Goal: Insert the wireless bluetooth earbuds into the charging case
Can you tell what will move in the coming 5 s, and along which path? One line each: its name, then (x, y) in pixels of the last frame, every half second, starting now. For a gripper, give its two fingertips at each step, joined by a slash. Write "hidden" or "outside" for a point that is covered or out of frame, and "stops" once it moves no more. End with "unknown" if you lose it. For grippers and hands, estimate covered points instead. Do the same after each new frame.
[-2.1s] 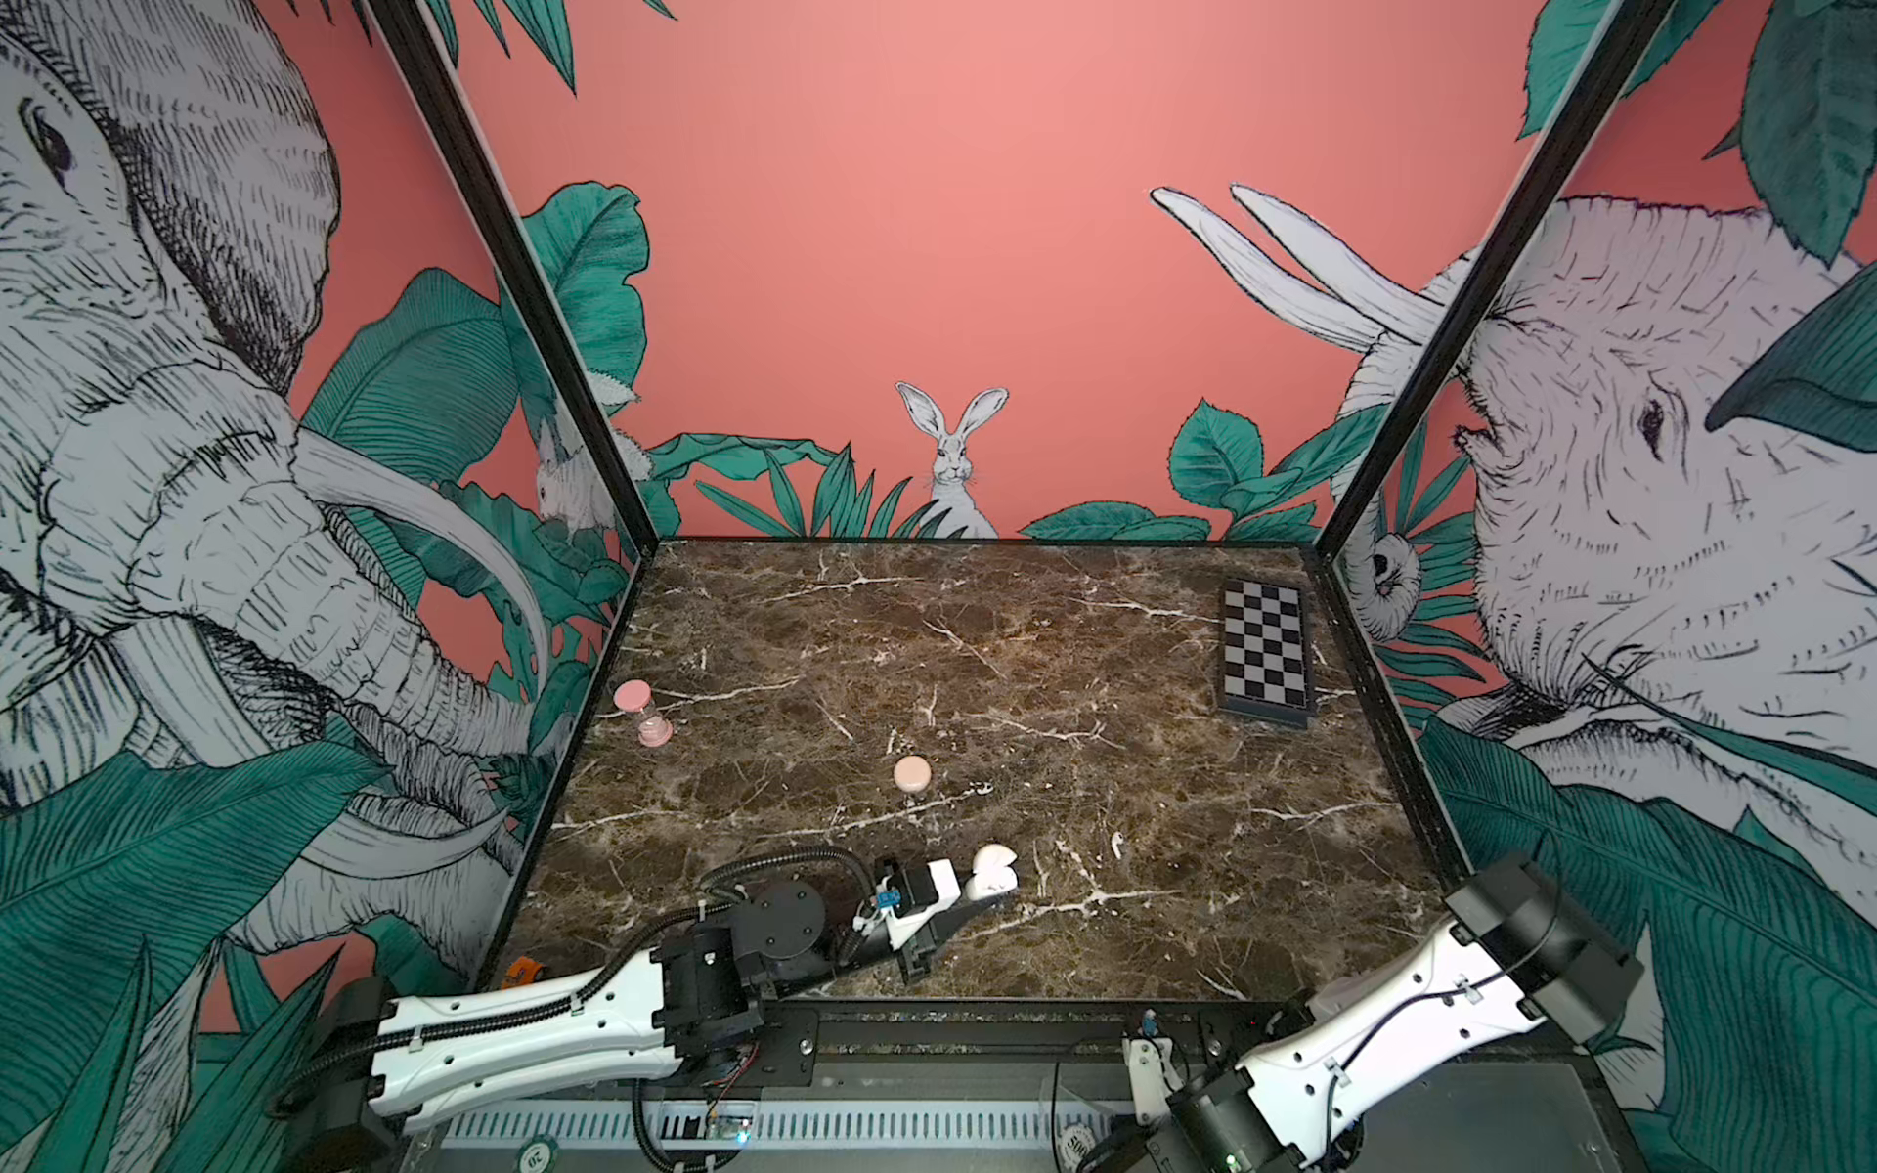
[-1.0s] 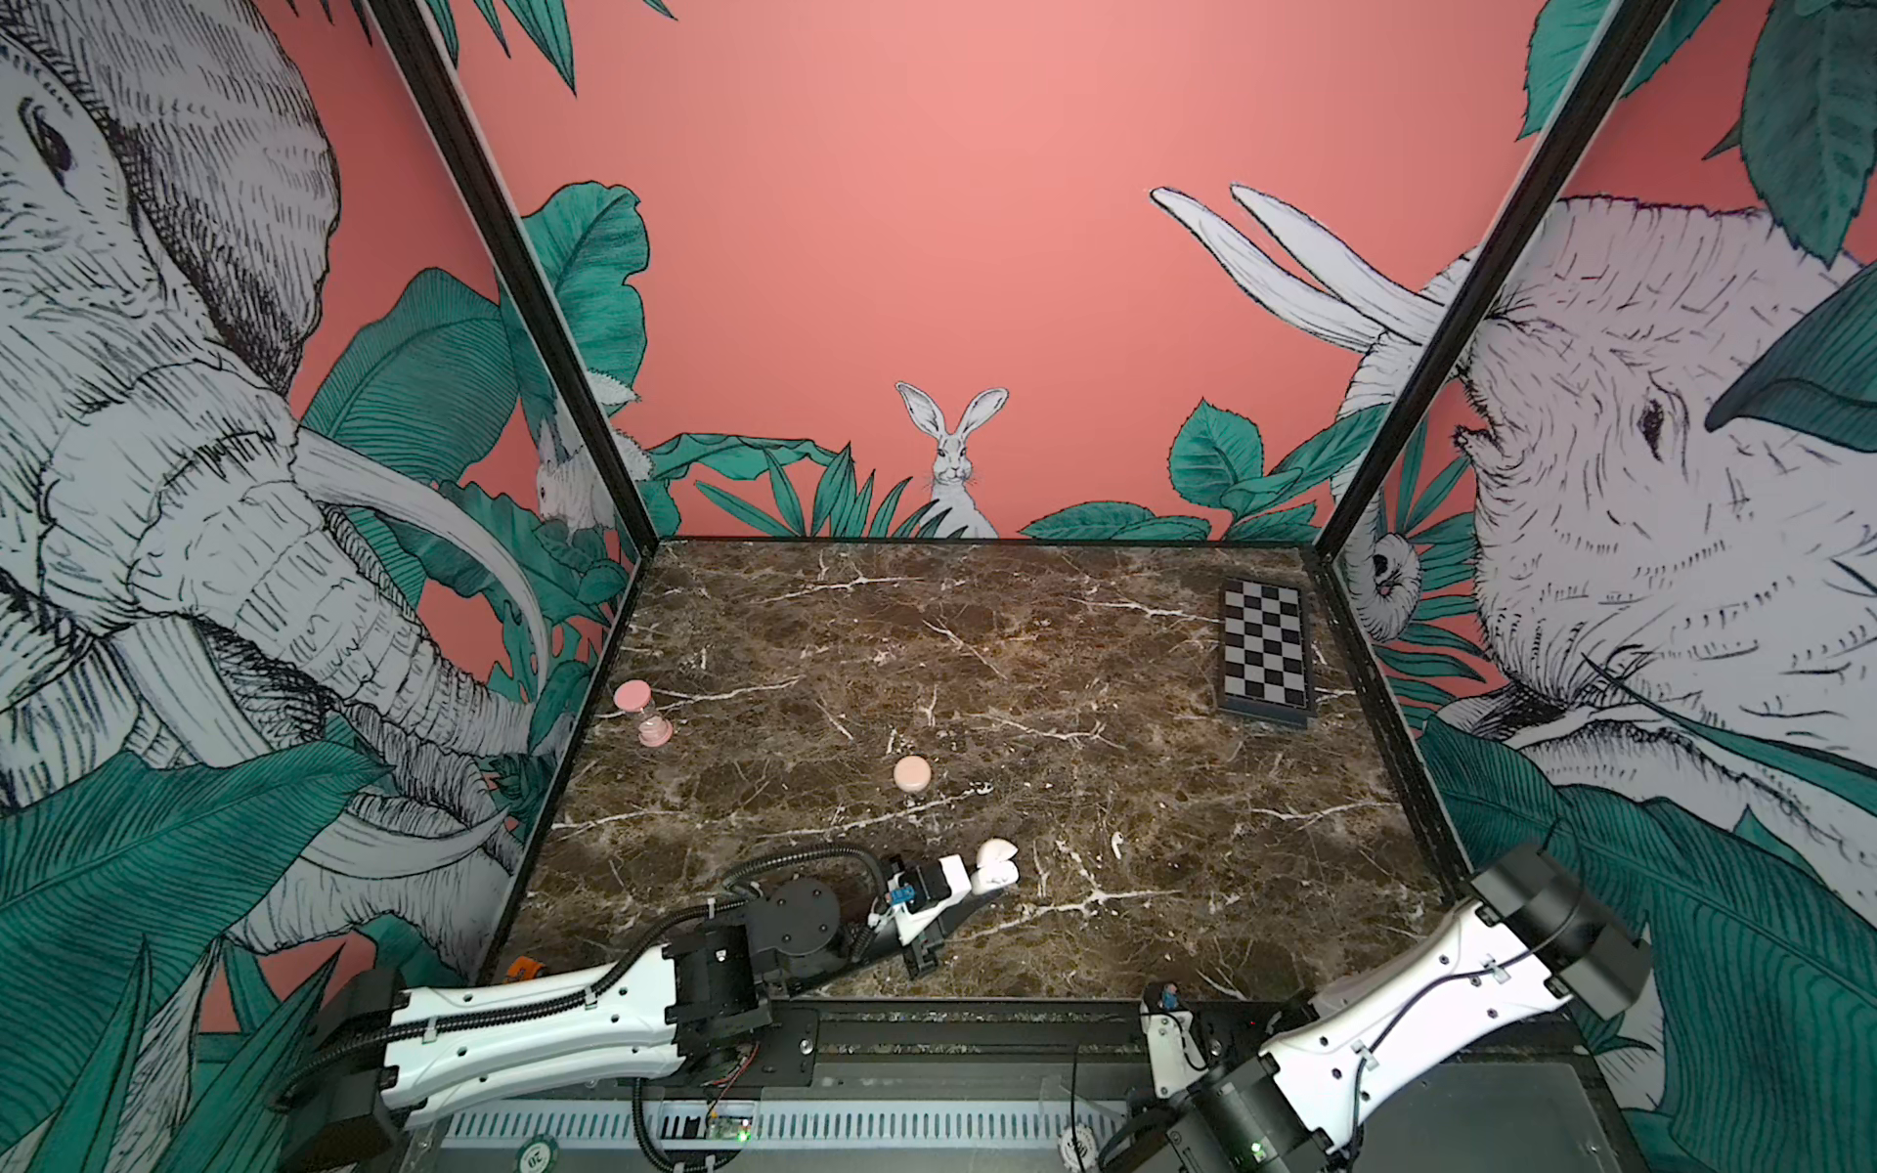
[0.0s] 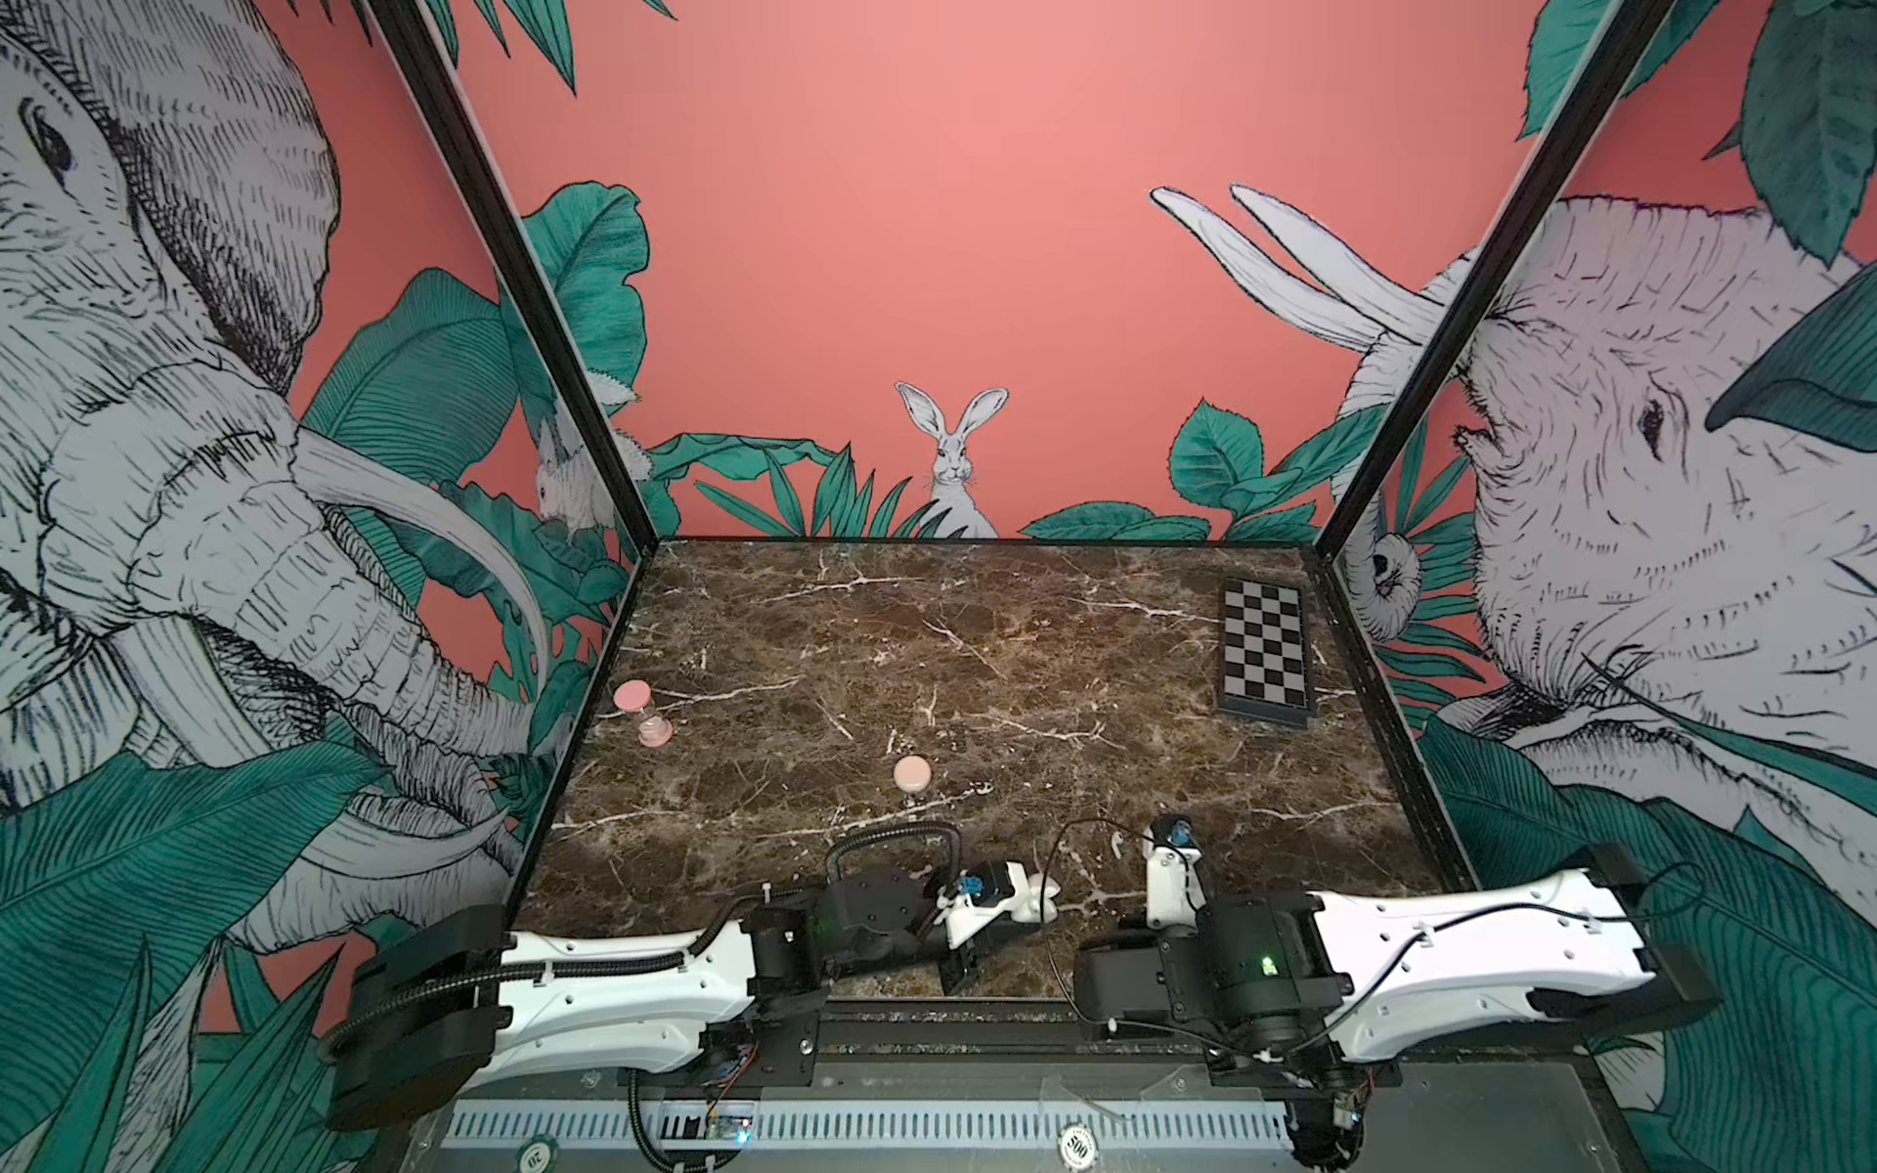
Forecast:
white round charging case: (1035, 897) (1044, 895) (987, 831) (936, 790) (919, 788) (930, 800) (941, 814) stops
robot's left gripper: (1032, 905)/(1038, 924) (1038, 905)/(1043, 923) (1002, 860)/(1011, 877) (929, 772)/(943, 784) (915, 791)/(927, 808) (927, 806)/(937, 823) (938, 820)/(947, 838) stops
robot's right gripper: (1135, 930)/(1147, 931) (1087, 916)/(1099, 913) (1093, 904)/(1128, 895) (1030, 780)/(1095, 788) (936, 690)/(983, 706) (945, 707)/(971, 719) (948, 701)/(972, 714) stops

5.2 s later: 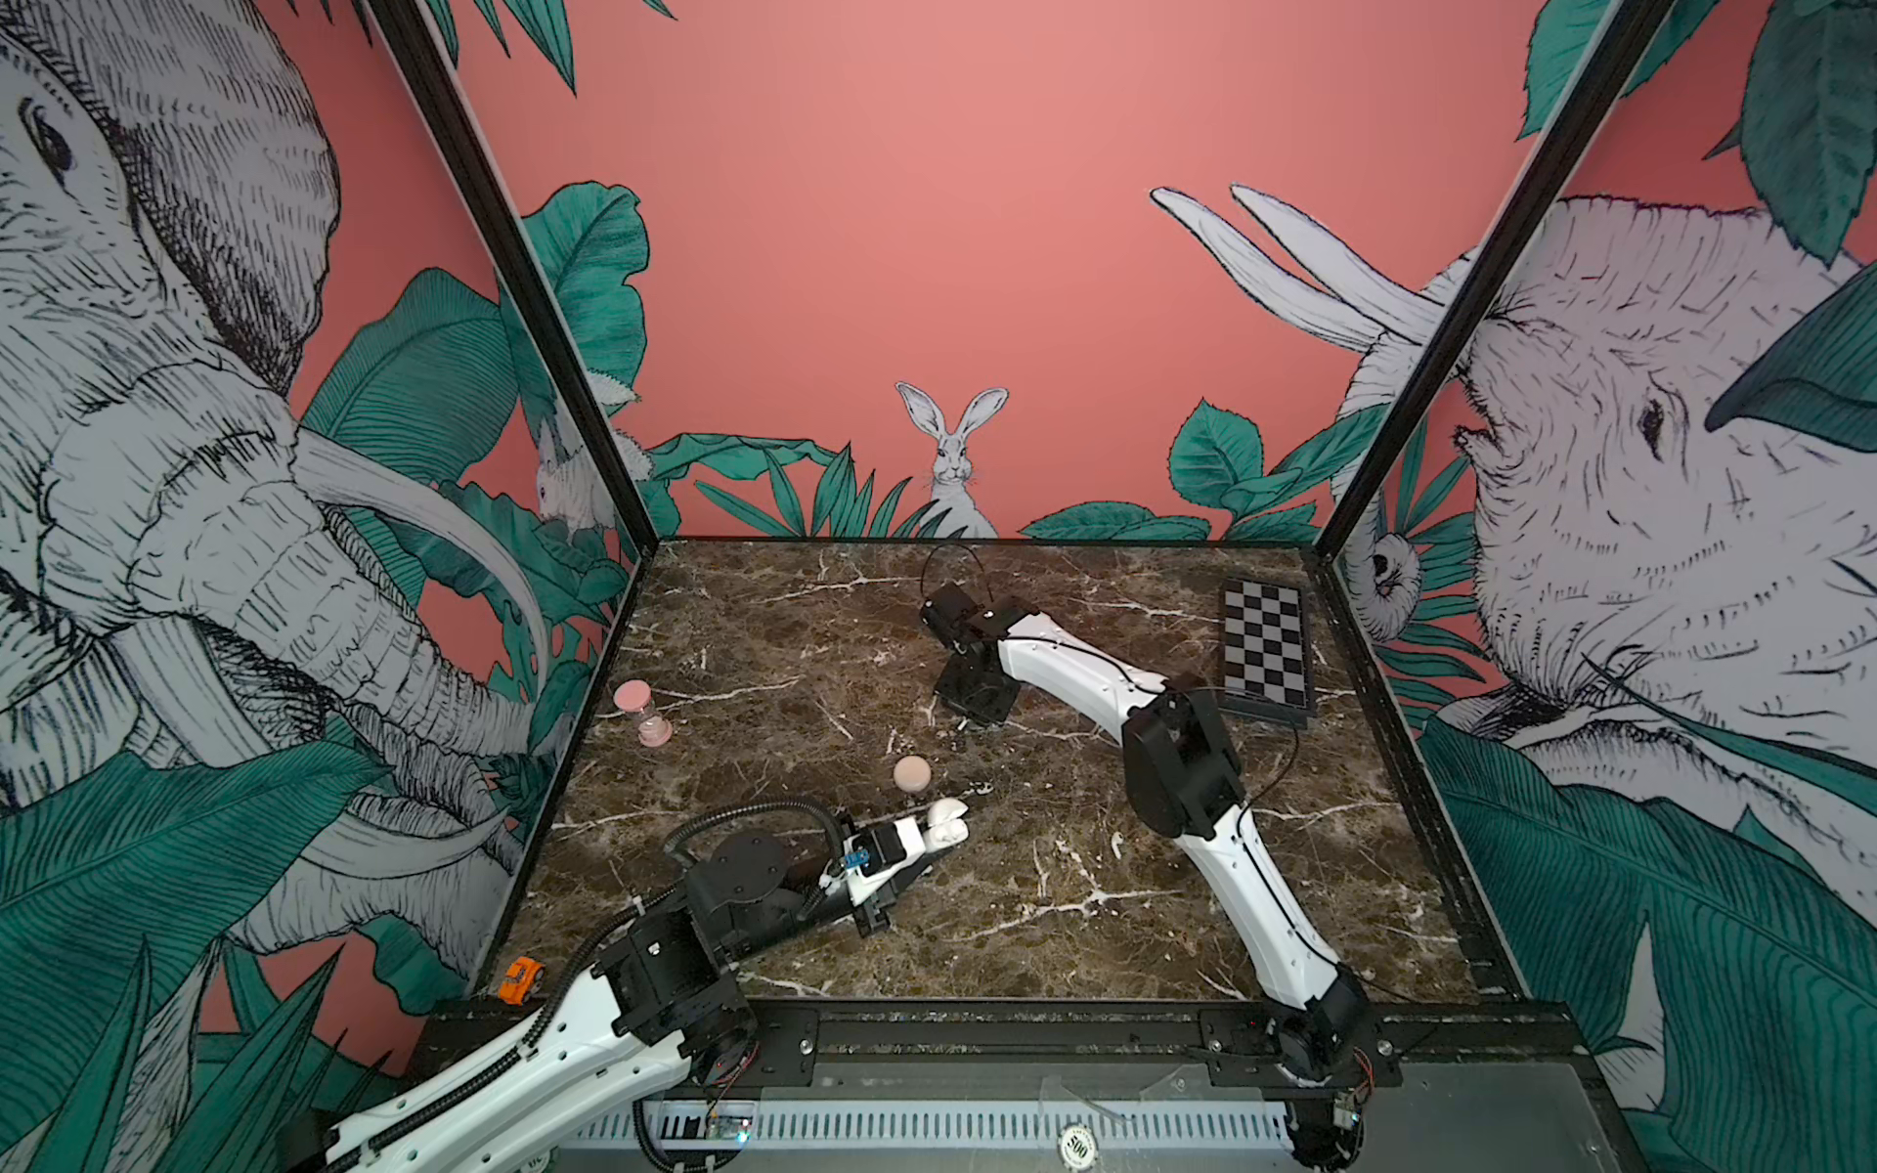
white round charging case: (944, 824) (944, 824) (947, 824) (973, 826) (984, 825) (988, 821) (985, 808) stops
white wireless earbud: hidden hidden hidden hidden hidden (1052, 745) (1022, 772) (1001, 785) (992, 784) stops
robot's left gripper: (945, 828)/(952, 848) (945, 829)/(953, 848) (945, 828)/(952, 847) (973, 835)/(980, 854) (988, 837)/(995, 853) (988, 829)/(996, 844) (988, 817)/(996, 832) stops
robot's right gripper: (961, 710)/(977, 718) (959, 709)/(967, 713) (974, 718)/(982, 721) (1023, 727)/(1031, 729) (1053, 729)/(1060, 730) (1051, 726)/(1058, 726) (1019, 753)/(1026, 751) (1002, 773)/(1009, 770) (991, 775)/(998, 772) stops

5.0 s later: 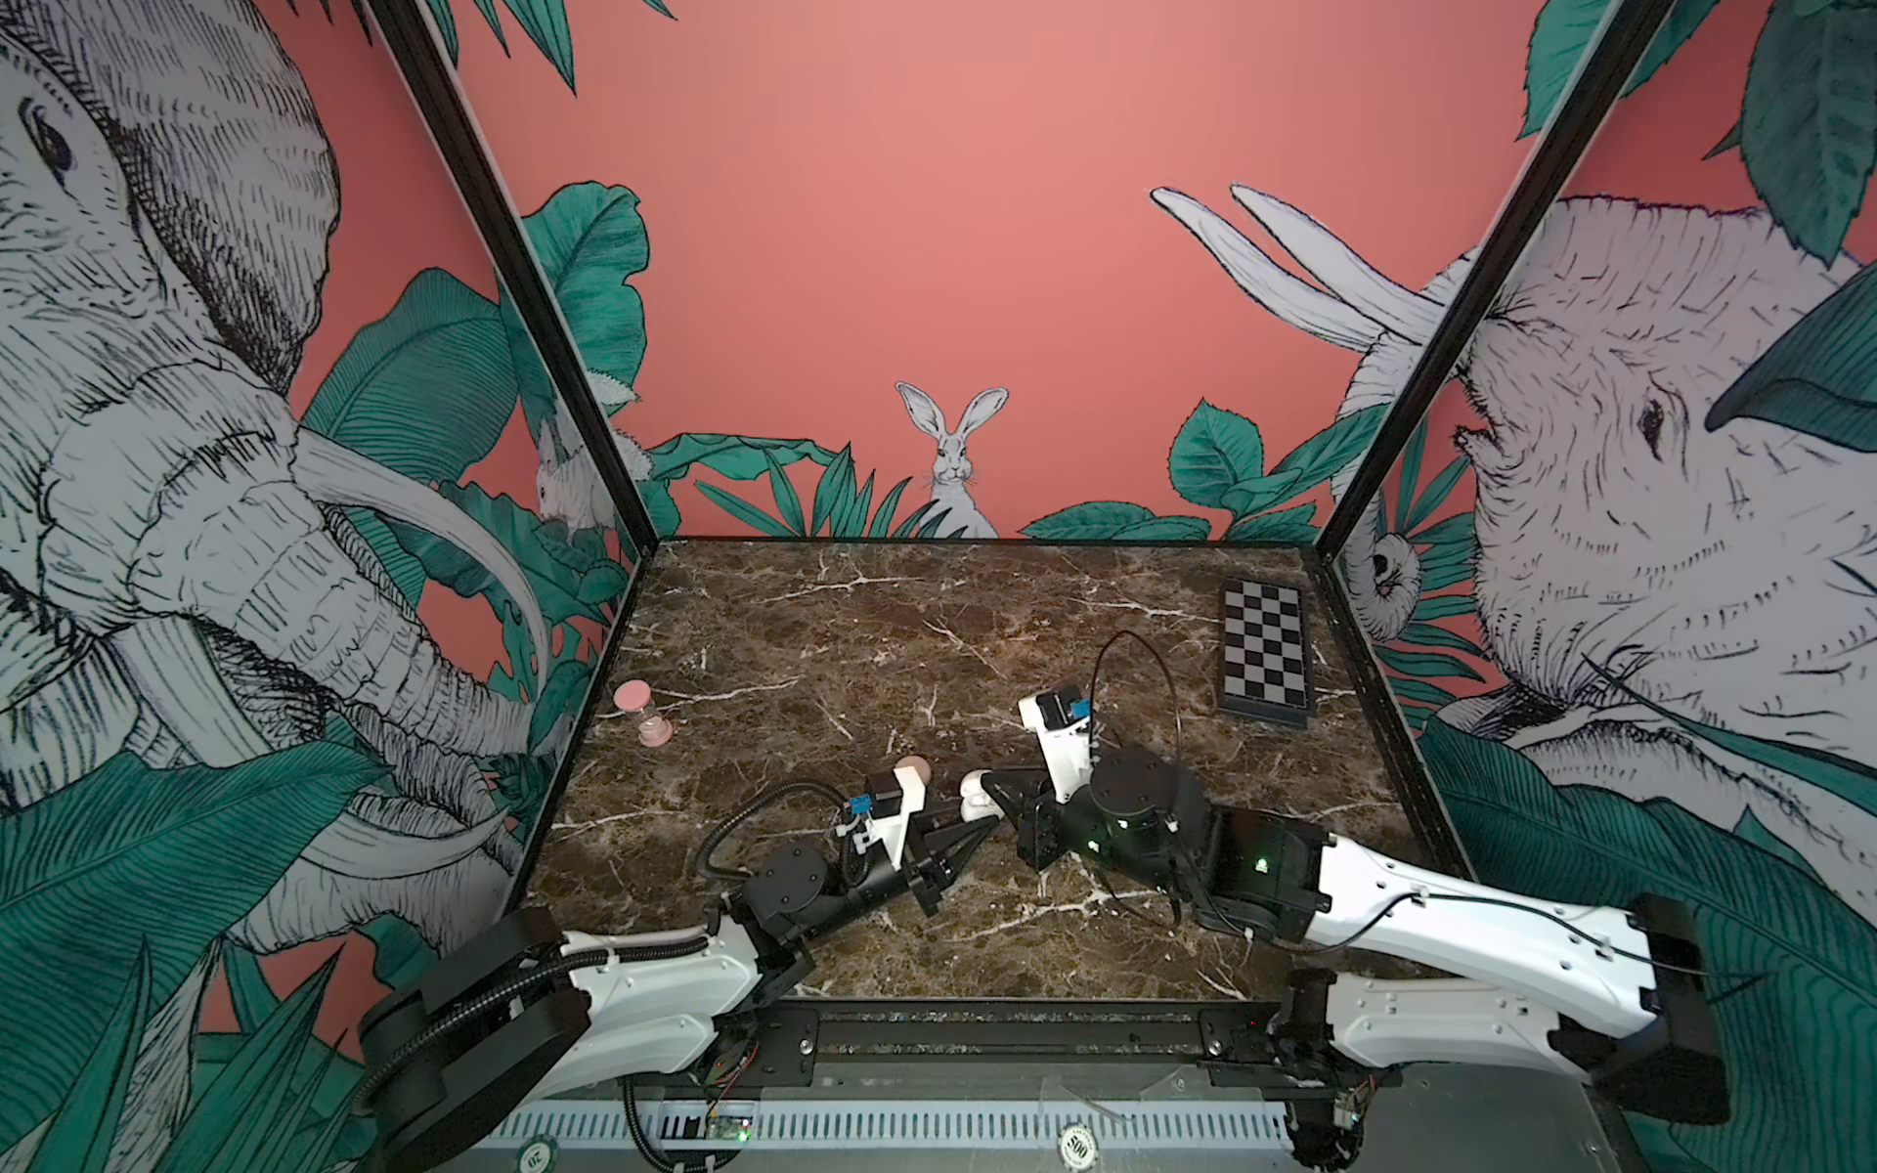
white round charging case: (980, 795) (980, 795) (979, 795) (978, 795) (981, 797) (983, 802) (993, 819) (1007, 847) (1015, 869) stops
white wireless earbud: (982, 789) (979, 792) (977, 793) (977, 796) (977, 798) hidden (994, 833) (999, 850) (1007, 872) stops
robot's left gripper: (987, 803)/(996, 817) (987, 802)/(996, 816) (986, 803)/(994, 817) (985, 803)/(994, 817) (987, 805)/(995, 820) (989, 810)/(997, 825) (997, 828)/(1004, 844) (1011, 857)/(1015, 876) (1016, 877)/(1020, 897) stops
robot's right gripper: (983, 780)/(989, 777) (979, 786)/(986, 782) (975, 790)/(986, 783) (975, 793)/(991, 782) (964, 808)/(988, 790) (953, 816)/(981, 792) (1097, 696)/(1171, 698) (1112, 805)/(1161, 811) (1112, 837)/(1142, 837) (1109, 842)/(1128, 842) (1110, 841)/(1122, 842)

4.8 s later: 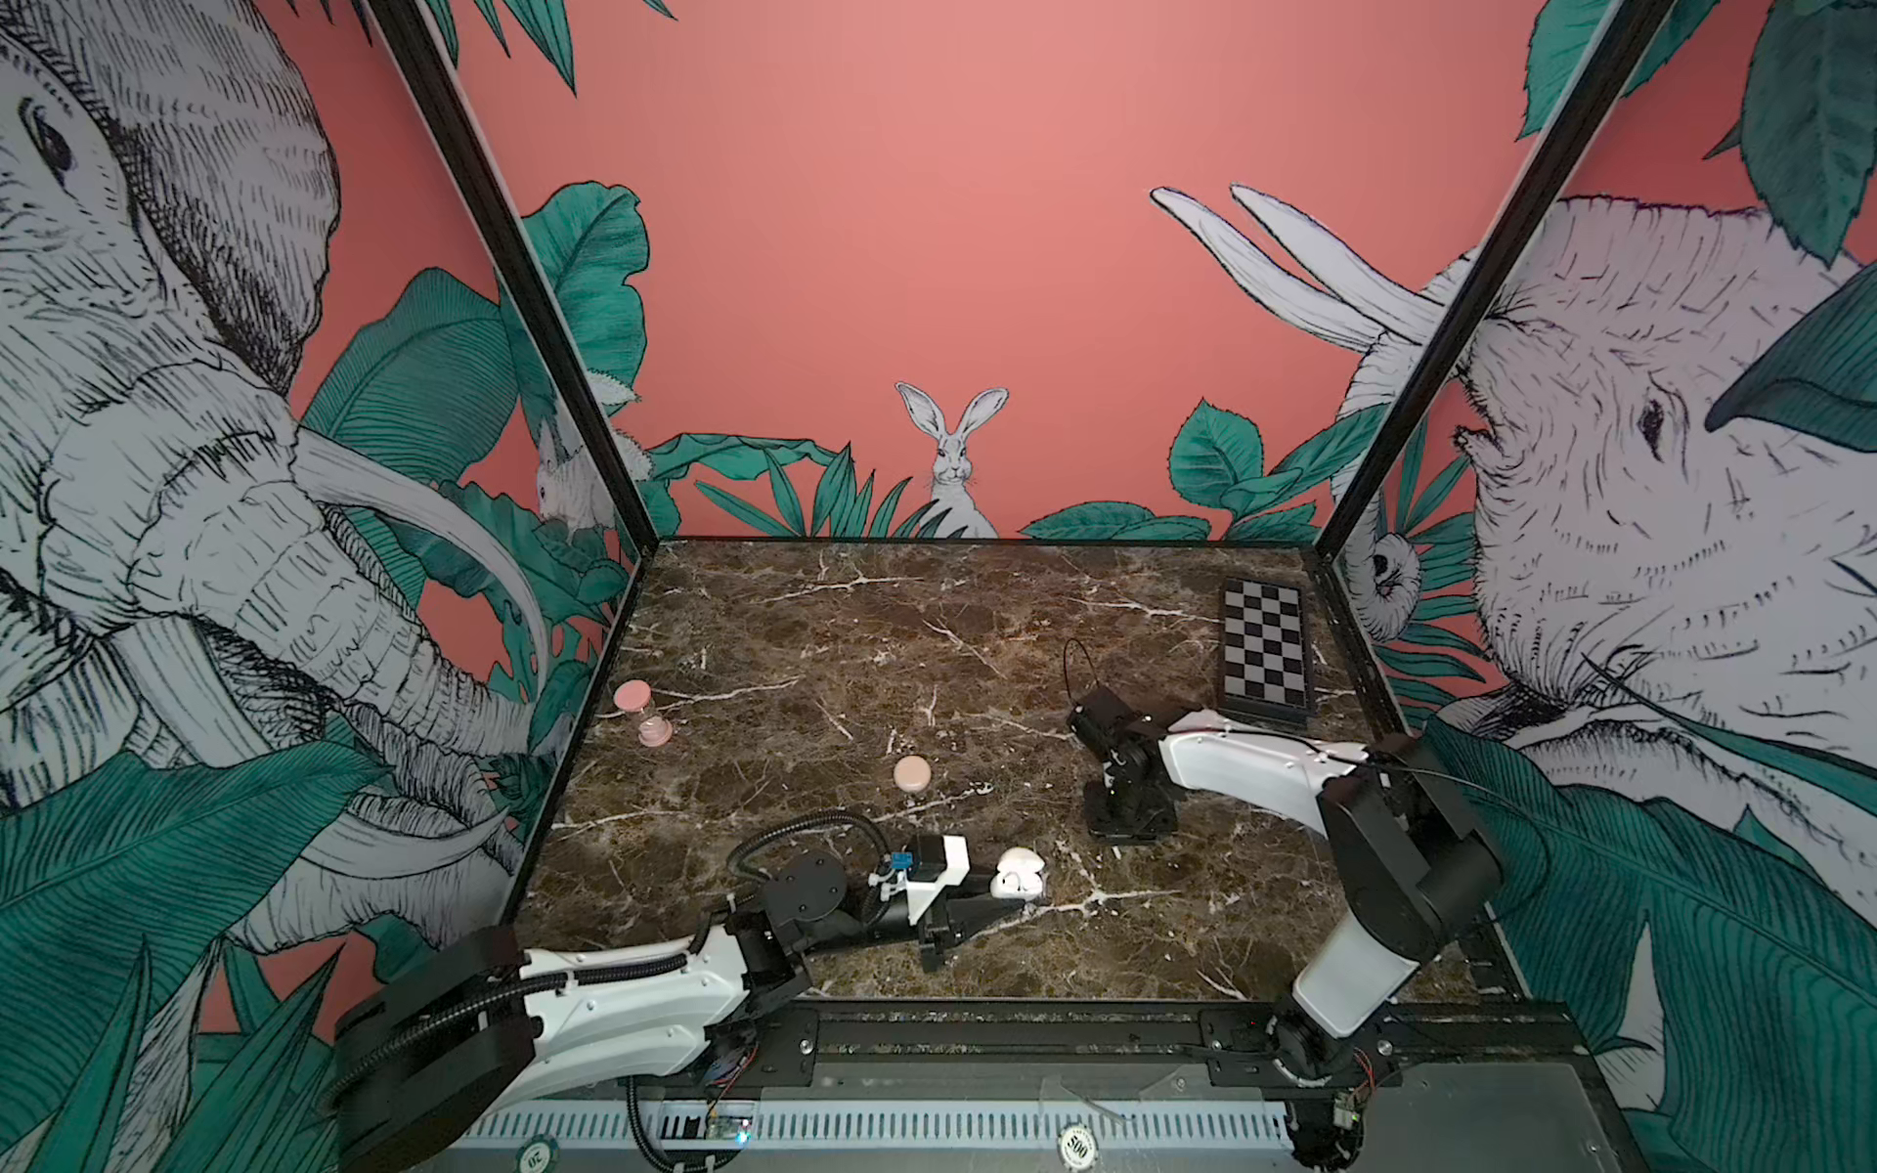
white round charging case: (1018, 874) (1018, 874) (1019, 874) (1021, 868) (1021, 846) (1020, 823) (1017, 812) stops
white wireless earbud: (1009, 877) (1009, 877) (1010, 877) (1012, 871) (1012, 849) (1011, 826) (1008, 816) stops
white wireless earbud: (1115, 845) (1110, 849) (1099, 836) (1085, 805) (1076, 783) (1066, 777) (1053, 784) (1041, 792) (1029, 792) stops
robot's left gripper: (1019, 884)/(1023, 904) (1020, 884)/(1023, 904) (1021, 885)/(1024, 904) (1022, 881)/(1026, 900) (1018, 854)/(1024, 871) (1020, 827)/(1028, 842) (1020, 814)/(1029, 828) stops
robot's right gripper: (1109, 841)/(1123, 841) (1109, 842)/(1118, 843) (1094, 818)/(1101, 820) (1079, 790)/(1085, 792) (1076, 766)/(1081, 766) (1064, 767)/(1068, 766) (1042, 780)/(1046, 779) (1028, 788)/(1032, 786) stops

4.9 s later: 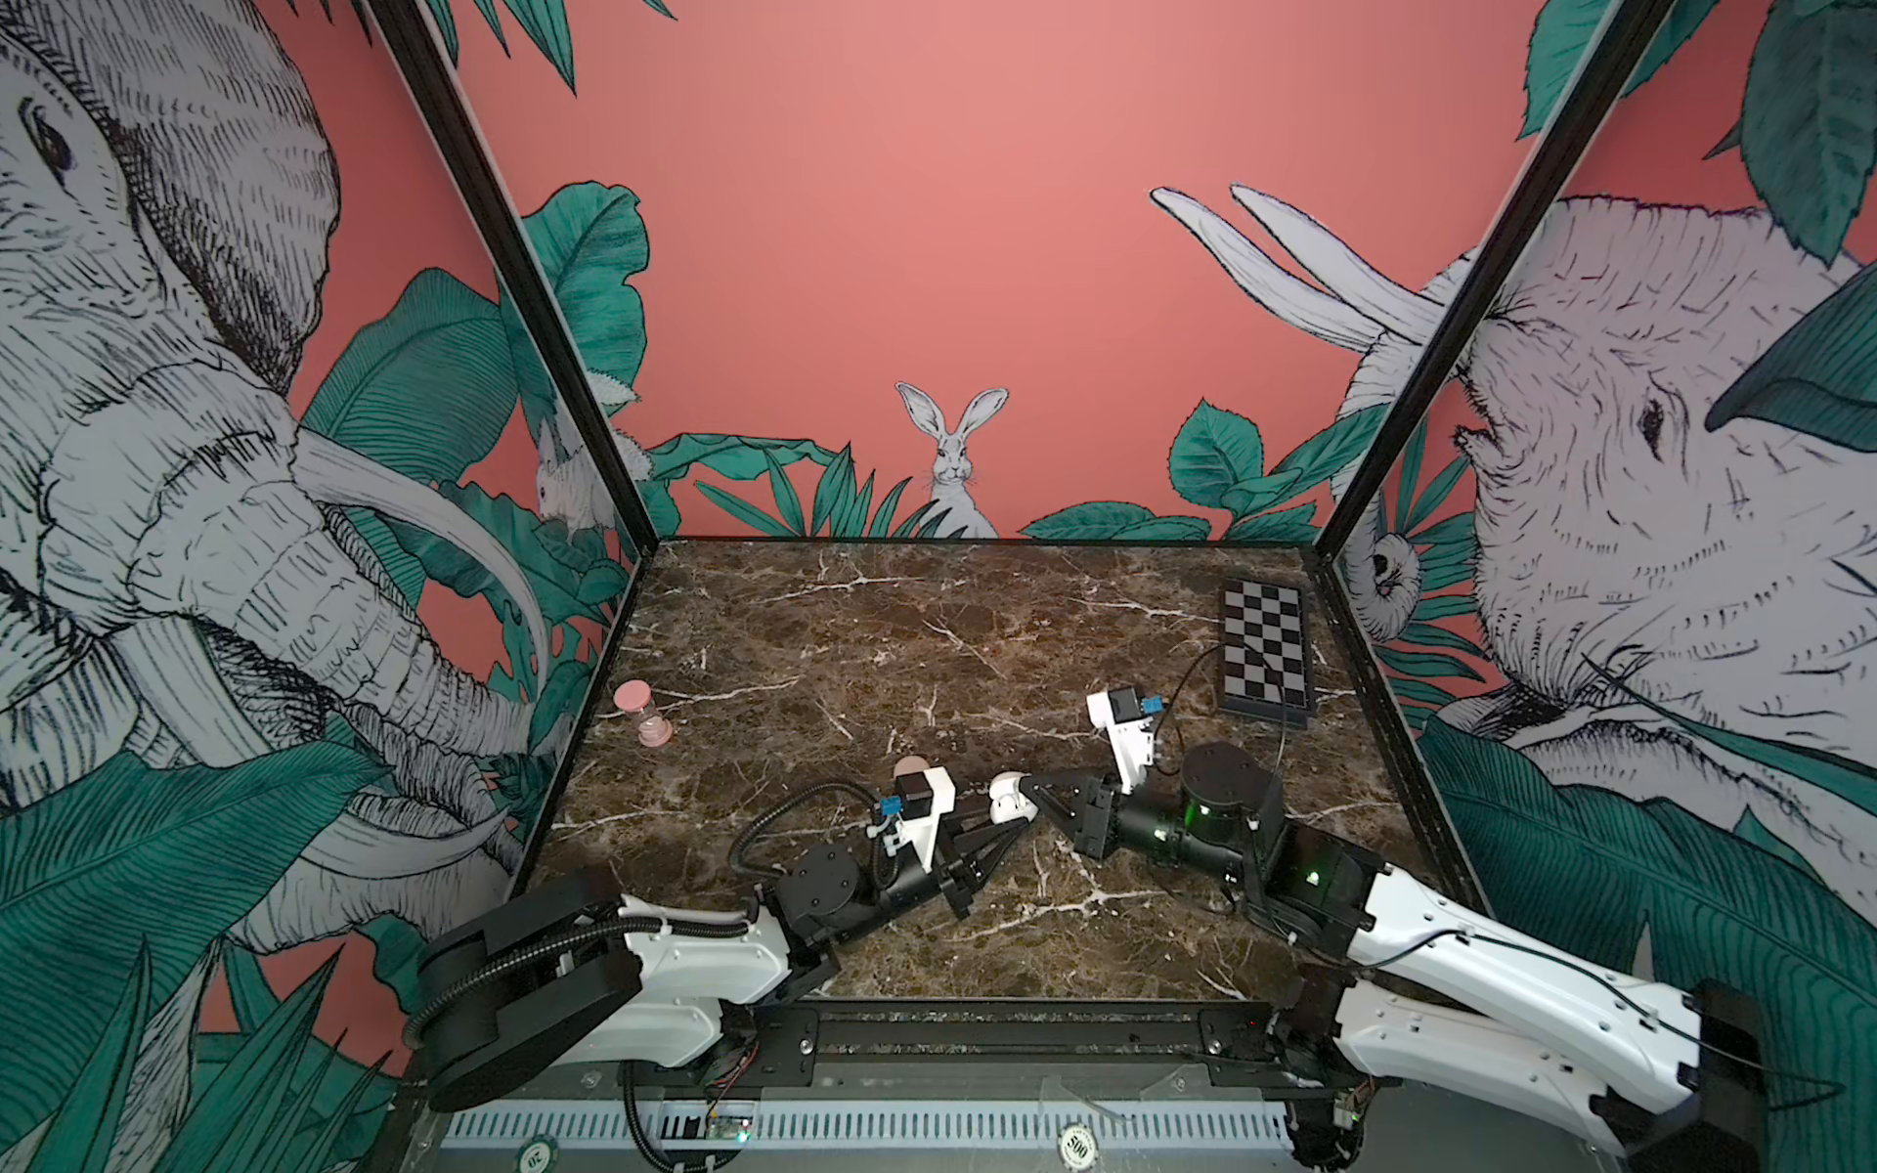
robot's right gripper: (1020, 786)/(1024, 784) (1021, 789)/(1024, 787) (1021, 791)/(1024, 789) (1021, 793)/(1024, 791) (1020, 796)/(1028, 791) (1031, 797)/(1055, 784) (1029, 761)/(1055, 755) (1025, 790)/(1029, 788) (1046, 796)/(1031, 788) (1153, 716)/(1184, 696) (1104, 761)/(1169, 766)

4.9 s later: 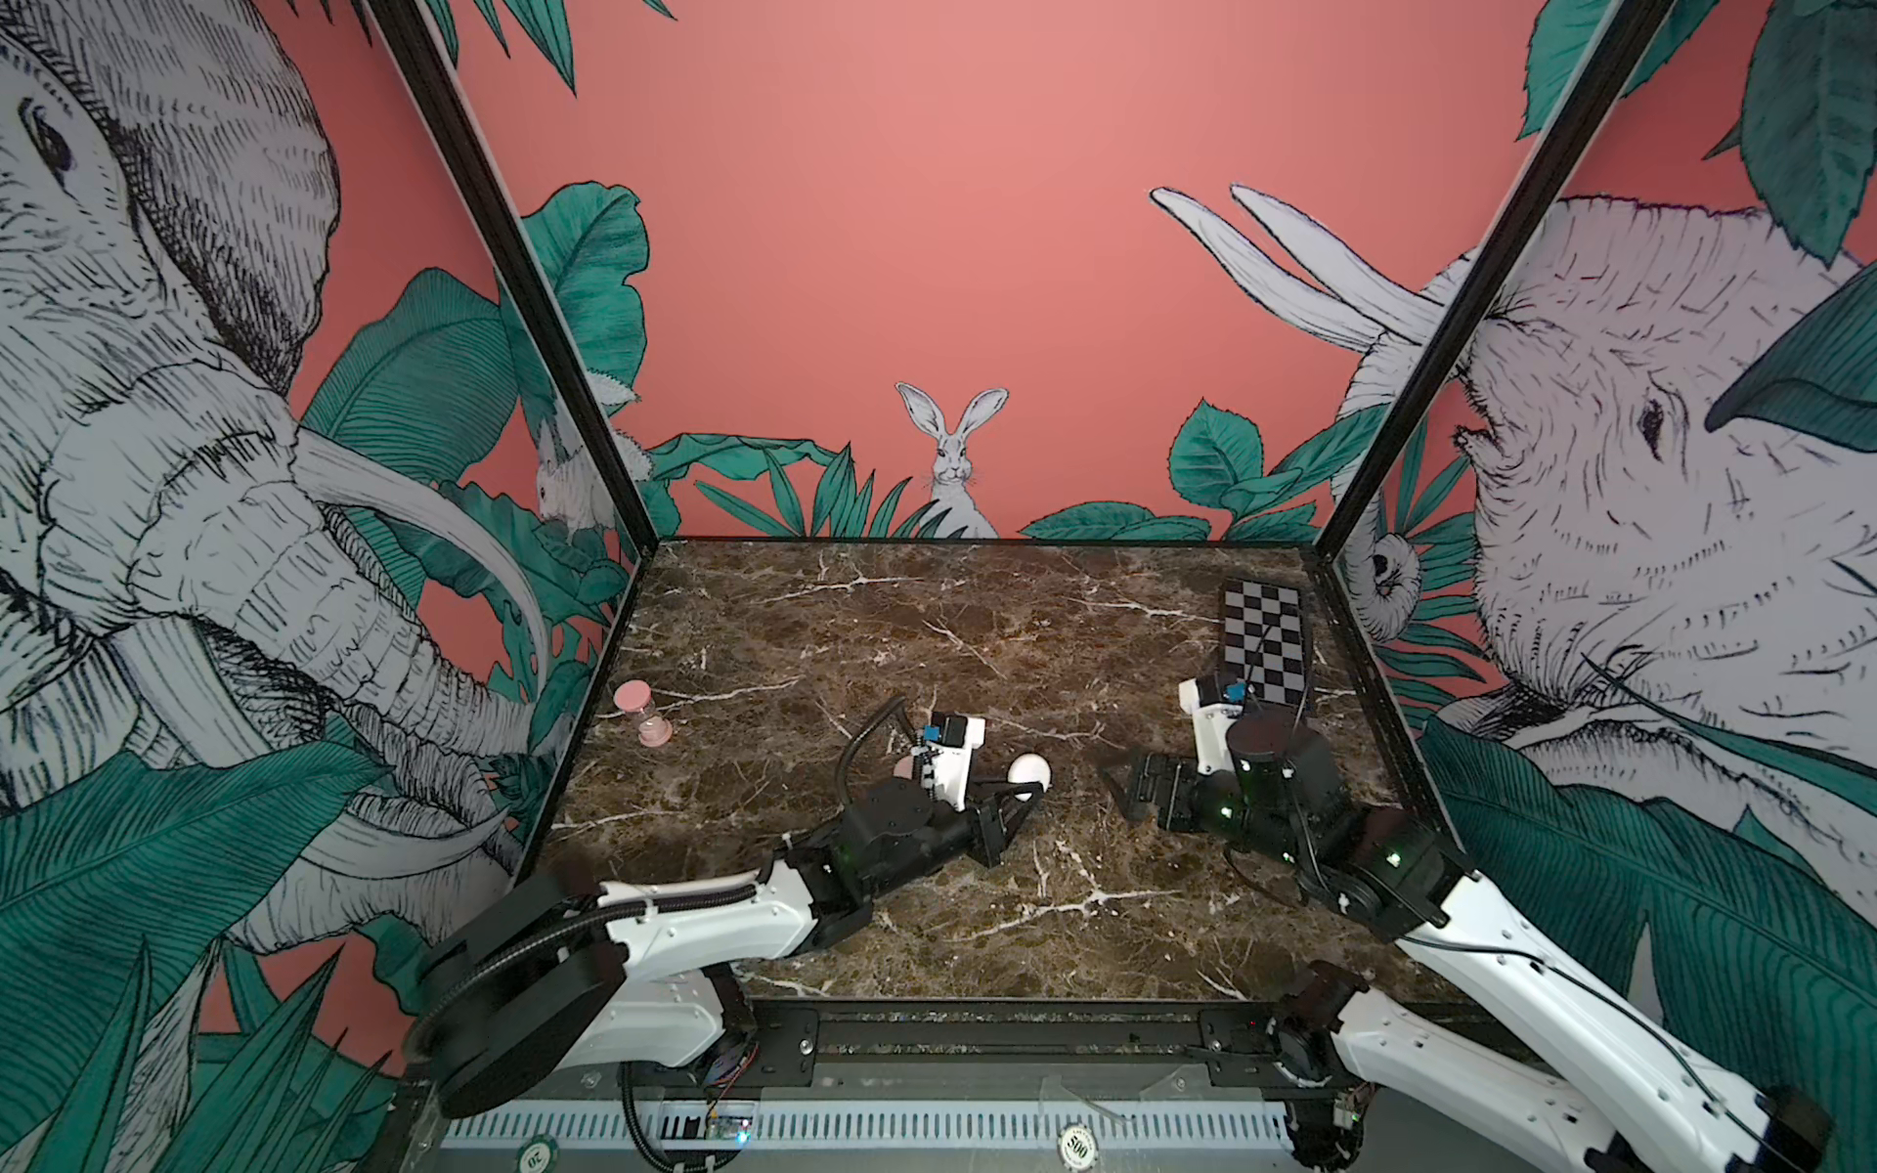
white round charging case: (1029, 777) (1022, 787) (1015, 797) hidden hidden hidden (1006, 806) stops
robot's left gripper: (1027, 782)/(1038, 786) (1020, 805)/(1032, 803) (1015, 815)/(1028, 813) (1009, 819)/(1028, 818) (995, 815)/(1026, 813) (987, 809)/(1024, 808) (975, 690)/(1050, 706) (811, 661)/(896, 676) (704, 723)/(785, 721) (694, 719)/(769, 721) (722, 702)/(792, 707)
robot's right gripper: (1100, 765)/(1165, 769) (1111, 757)/(1175, 763) (1116, 765)/(1178, 769) (1119, 769)/(1180, 772) (1118, 769)/(1179, 772) (1119, 770)/(1178, 773) (1128, 748)/(1197, 748) (1170, 724)/(1258, 717) (1241, 719)/(1322, 730) (1240, 705)/(1315, 718) (1230, 701)/(1305, 713)

